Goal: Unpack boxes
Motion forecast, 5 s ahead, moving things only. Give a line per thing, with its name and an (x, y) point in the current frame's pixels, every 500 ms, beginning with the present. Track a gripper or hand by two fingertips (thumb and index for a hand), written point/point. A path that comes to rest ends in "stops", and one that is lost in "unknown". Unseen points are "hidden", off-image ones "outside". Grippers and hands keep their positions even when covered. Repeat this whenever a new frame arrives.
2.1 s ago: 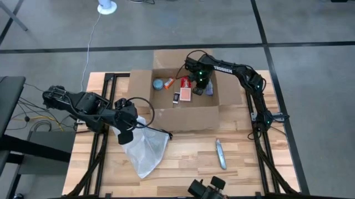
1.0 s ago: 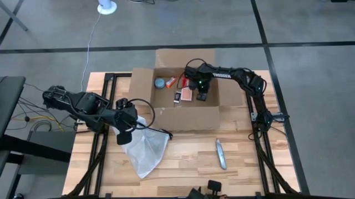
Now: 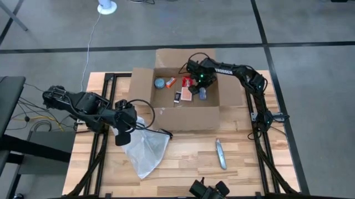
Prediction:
white mesh zipper bag: (142, 146) (142, 146) (142, 146) (142, 146) (141, 145) (138, 140) (138, 137) (137, 136) (134, 136) (138, 146) (143, 150)
small pale blue packet: (202, 92) (187, 99) (172, 106) (158, 114) (151, 129) (154, 144) (155, 144) (154, 140) (153, 138) hidden hidden
left gripper: (135, 122)/(137, 123) (135, 122)/(137, 123) (135, 122)/(137, 123) (135, 122)/(137, 123) (135, 121)/(137, 123) (138, 122)/(140, 124) (151, 128)/(153, 129) (152, 128)/(154, 130) (148, 130)/(150, 131) (147, 131)/(148, 132) (147, 132)/(149, 134)
right gripper: (200, 88)/(205, 90) (186, 95)/(190, 95) (171, 102)/(175, 101) (158, 111)/(161, 109) (151, 127)/(155, 125) (152, 142)/(155, 139) (152, 141)/(156, 139) (152, 138)/(156, 136) (151, 136)/(155, 135) (150, 136)/(154, 134) (151, 138)/(156, 137)

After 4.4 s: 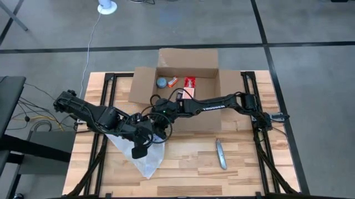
white mesh zipper bag: (138, 145) (142, 149) (146, 153) (149, 156) (147, 156) (145, 155) (144, 152) stops
left gripper: (146, 130)/(148, 132) (147, 132)/(149, 134) (148, 134)/(149, 135) (148, 134)/(150, 136) (146, 130)/(148, 132) (142, 129)/(143, 130) (143, 124)/(145, 125) (144, 120)/(146, 122) stops
right gripper: (150, 135)/(154, 134) (151, 138)/(156, 136) (151, 140)/(158, 139) (152, 141)/(160, 139) (156, 125)/(164, 126) (165, 92)/(172, 95) (174, 79)/(182, 80) (171, 80)/(179, 79) (170, 81)/(178, 81) stops

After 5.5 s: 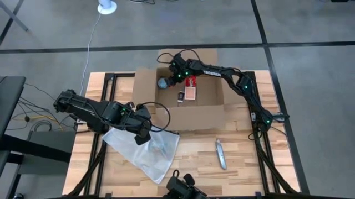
small orange and white pack: (172, 82) (173, 82) hidden hidden hidden hidden hidden (187, 83) (183, 87) (179, 93) (174, 98)
right gripper: (172, 80)/(179, 83) (172, 80)/(179, 83) (174, 80)/(182, 82) (173, 81)/(182, 81) (174, 82)/(182, 80) (176, 83)/(183, 80) (180, 82)/(186, 82) (184, 81)/(189, 83) (182, 85)/(185, 87) (177, 90)/(181, 91) (172, 95)/(176, 96)
operator's hand: outside outside outside (187, 193)/(187, 184) (190, 190)/(190, 181) (192, 187)/(193, 177) outside outside outside outside outside

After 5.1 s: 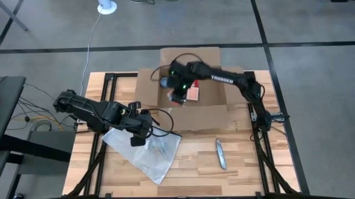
small orange and white pack: (173, 99) hidden hidden hidden (168, 137) stops
red snack packet: (193, 82) (193, 82) (193, 82) (193, 82) (193, 82) (193, 82) (193, 82) (193, 82) (192, 82) (186, 89) (169, 107)
red playing card deck: (192, 93) (192, 93) (192, 93) (192, 93) (192, 93) (192, 93) (192, 93) (192, 94) (192, 95) (193, 97) (194, 101)
right gripper: (171, 96)/(175, 97) (159, 119)/(163, 118) (160, 131)/(165, 131) (173, 103)/(179, 105) (185, 78)/(193, 82) (190, 77)/(198, 80) (190, 79)/(199, 83) (191, 80)/(198, 83) (192, 81)/(197, 84) (186, 88)/(189, 90) (170, 105)/(173, 107)

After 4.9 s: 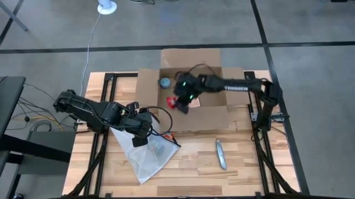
red snack packet: (173, 103) (155, 122) hidden (158, 133) stops
blue ball: (165, 83) (165, 83) (165, 83) (165, 83) (165, 83) (165, 83) (165, 83) (165, 83) (166, 85) (166, 87) (166, 90)
right gripper: (174, 101)/(177, 103) (155, 121)/(158, 122) (154, 129)/(159, 130) (158, 112)/(167, 114) (166, 85)/(176, 88) (165, 78)/(175, 83) (165, 79)/(174, 84) (163, 81)/(172, 86) (163, 82)/(172, 86) (164, 83)/(174, 87) (166, 83)/(175, 87)

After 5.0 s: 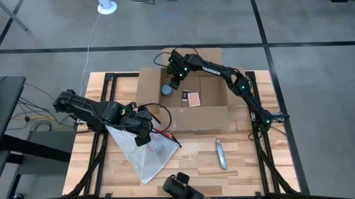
red snack packet: (159, 134) (159, 134) (159, 134) (159, 134) (159, 134) (159, 134) (159, 134) (159, 134) (158, 136) (157, 140) (156, 142)
blue ball: (166, 90) (169, 90) (171, 90) (174, 92) (175, 93) (173, 94) stops
right gripper: (166, 83)/(175, 87) (168, 85)/(177, 87) (170, 86)/(180, 87) (172, 87)/(182, 88) (173, 87)/(183, 88) (175, 83)/(185, 84) (176, 79)/(186, 82) (176, 76)/(186, 79) (176, 77)/(186, 80) (174, 80)/(185, 82) (169, 86)/(179, 88)
operator's hand: outside outside (194, 195)/(197, 187) (194, 191)/(198, 182) (195, 187)/(199, 178) (197, 187)/(202, 178) (199, 185)/(204, 176) (201, 181)/(206, 172) (199, 181)/(203, 171) (194, 185)/(199, 176) (184, 195)/(190, 188)

